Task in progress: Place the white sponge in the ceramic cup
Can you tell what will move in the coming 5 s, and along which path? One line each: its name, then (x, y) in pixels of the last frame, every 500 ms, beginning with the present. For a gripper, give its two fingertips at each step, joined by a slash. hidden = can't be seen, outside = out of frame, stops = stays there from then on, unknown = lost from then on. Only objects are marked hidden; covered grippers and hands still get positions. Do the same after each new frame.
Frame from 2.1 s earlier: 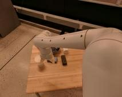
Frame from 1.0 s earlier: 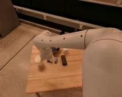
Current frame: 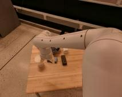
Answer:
robot's right gripper: (42, 64)/(54, 62) (40, 67)/(52, 61) (37, 72)/(46, 62) (36, 76)/(40, 64) (37, 76)/(40, 63) (44, 69)/(43, 57) (48, 66)/(43, 56) (51, 66)/(45, 56) (61, 63)/(57, 53) (57, 65)/(55, 56) (55, 63)/(52, 55)

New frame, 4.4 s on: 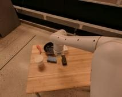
blue-gray sponge: (52, 59) (52, 59) (52, 59) (52, 59) (52, 59) (52, 59) (52, 59) (52, 59) (52, 59) (52, 59) (52, 57)
robot's right gripper: (58, 65)/(56, 56) (56, 63)/(53, 55) (54, 65)/(51, 58) (55, 65)/(52, 58) (56, 65)/(52, 58) (56, 64)/(52, 57) (56, 64)/(51, 57) (56, 63)/(52, 57) (54, 62)/(54, 61) (54, 61)/(54, 60) (54, 57)/(54, 56)

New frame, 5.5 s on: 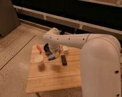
blue-gray sponge: (53, 57) (52, 54) (49, 52) (43, 53) (41, 56) (40, 57) (39, 57) (39, 57) (39, 57) (42, 59) hidden
white cup: (40, 61) (40, 61) (40, 61) (40, 61) (40, 61) (40, 61) (40, 61) (40, 61) (40, 61) (41, 61) (46, 60)
robot's right gripper: (55, 57)/(55, 56) (55, 53)/(54, 52) (51, 51)/(51, 51) (45, 52)/(45, 52) (43, 55)/(42, 54) (42, 55)/(42, 55) (42, 55)/(41, 55) (43, 57)/(40, 54) (45, 58)/(38, 52) stops

